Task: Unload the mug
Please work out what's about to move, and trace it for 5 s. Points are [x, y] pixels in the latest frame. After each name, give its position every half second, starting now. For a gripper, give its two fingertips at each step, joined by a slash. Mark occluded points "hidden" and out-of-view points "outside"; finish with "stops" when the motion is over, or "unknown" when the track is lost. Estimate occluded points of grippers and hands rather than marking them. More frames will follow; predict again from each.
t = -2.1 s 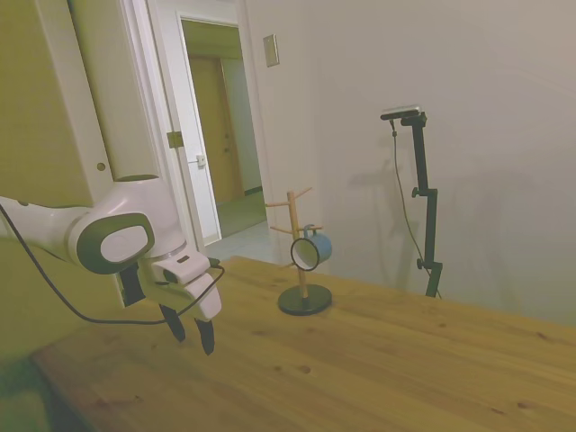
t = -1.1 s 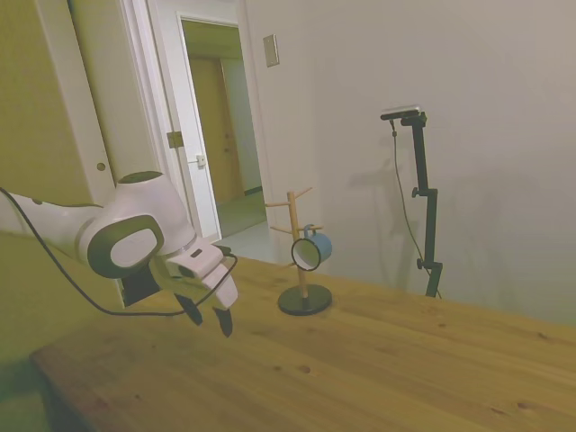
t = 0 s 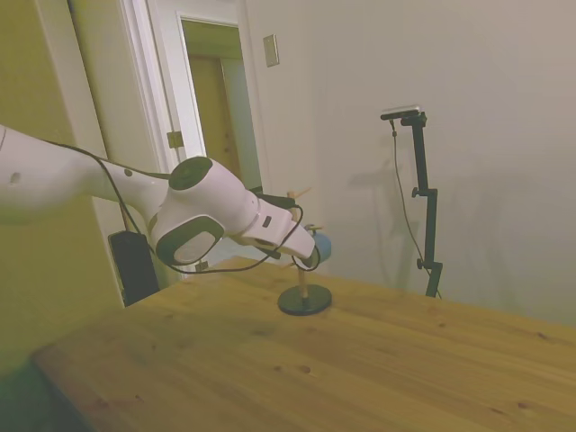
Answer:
gripper: [309, 264]/[280, 257] [320, 262]/[291, 256] [324, 259]/[295, 253] [339, 261]/[309, 256] [334, 260]/[304, 258] [339, 248]/[309, 248] [341, 250]/[312, 251] [340, 253]/[310, 254] [333, 254]/[315, 255] [328, 254]/[321, 254] [326, 253]/[325, 253]

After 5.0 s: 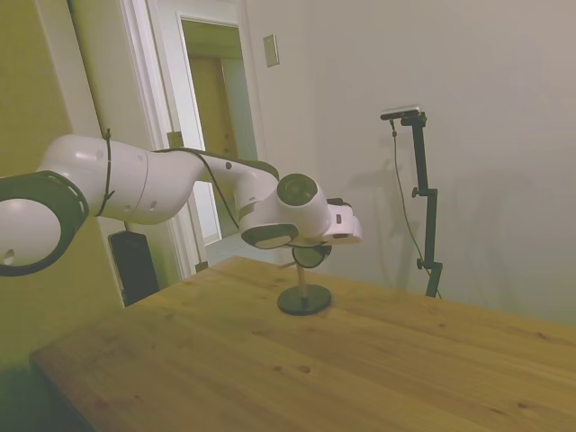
blue enamel mug: [311, 248] [314, 246] [321, 243] [332, 239] [342, 244] [317, 278] [275, 312] [252, 322] [239, 319] [231, 334] [230, 344]
gripper: [326, 253]/[325, 253] [327, 245]/[327, 245] [334, 238]/[334, 238] [346, 235]/[346, 235] [366, 238]/[366, 238] [334, 276]/[334, 276] [292, 305]/[292, 305] [262, 320]/[262, 320] [257, 308]/[257, 308] [248, 335]/[248, 335] [248, 338]/[248, 338]

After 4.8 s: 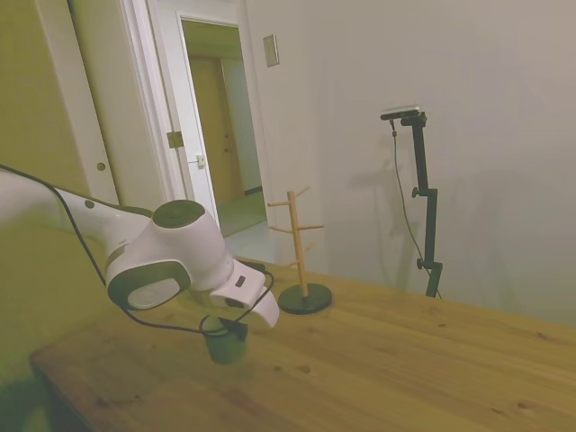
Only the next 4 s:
blue enamel mug: [224, 339] [238, 352] [247, 358] stops
gripper: [243, 337]/[243, 337] [257, 350]/[257, 350] [267, 360]/[267, 360] [268, 361]/[268, 361] [269, 364]/[268, 364] [278, 367]/[260, 361] [285, 368]/[254, 357] [278, 356]/[245, 344] [240, 353]/[204, 342]

